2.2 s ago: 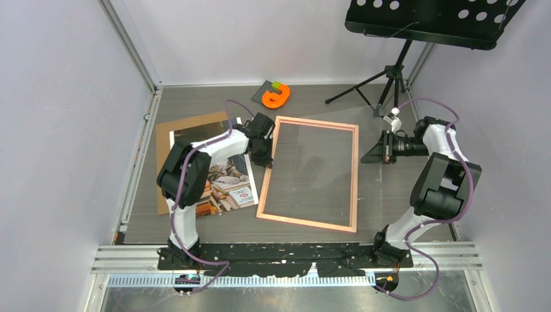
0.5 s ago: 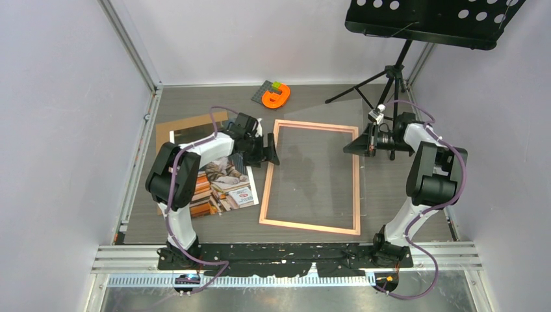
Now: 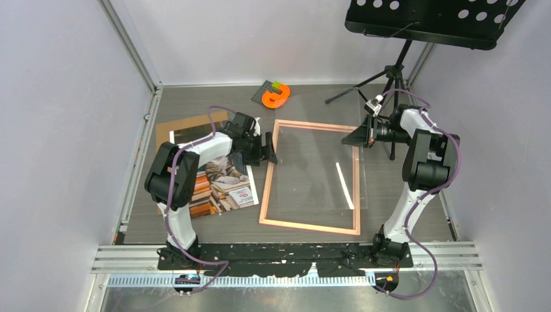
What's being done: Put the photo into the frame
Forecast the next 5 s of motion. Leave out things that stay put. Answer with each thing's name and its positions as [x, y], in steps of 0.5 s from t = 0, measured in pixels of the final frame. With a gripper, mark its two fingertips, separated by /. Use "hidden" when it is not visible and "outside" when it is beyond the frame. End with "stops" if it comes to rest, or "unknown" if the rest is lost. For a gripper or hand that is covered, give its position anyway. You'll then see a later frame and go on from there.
clear plastic sheet: [319, 149] [319, 138] [319, 124] [317, 117] [314, 130] [313, 146] [313, 158] [313, 163] stops
robot's left gripper: [260, 164]/[277, 161] [259, 162]/[276, 159] [257, 161]/[274, 158] [255, 161]/[273, 159] [251, 157]/[269, 154] [250, 155]/[268, 152] [250, 153]/[268, 151] [250, 152]/[268, 150] [254, 155]/[268, 153] [263, 161]/[271, 160] [267, 163]/[271, 162]
robot's right gripper: [342, 141]/[342, 141] [342, 131]/[342, 131] [342, 112]/[342, 112] [336, 108]/[336, 109] [333, 117]/[333, 118] [334, 135]/[334, 136] [335, 150]/[335, 150] [335, 153]/[335, 153] stops

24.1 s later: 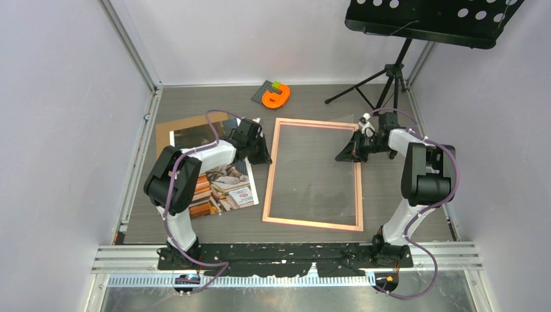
robot's left gripper: [272, 162]/[272, 162] [274, 163]/[274, 163] [275, 166]/[275, 166] [272, 168]/[276, 167] [266, 129]/[279, 128] [269, 127]/[282, 126] [272, 131]/[283, 130] [268, 136]/[280, 135] [260, 159]/[271, 158] [268, 173]/[274, 173] [269, 173]/[273, 173]

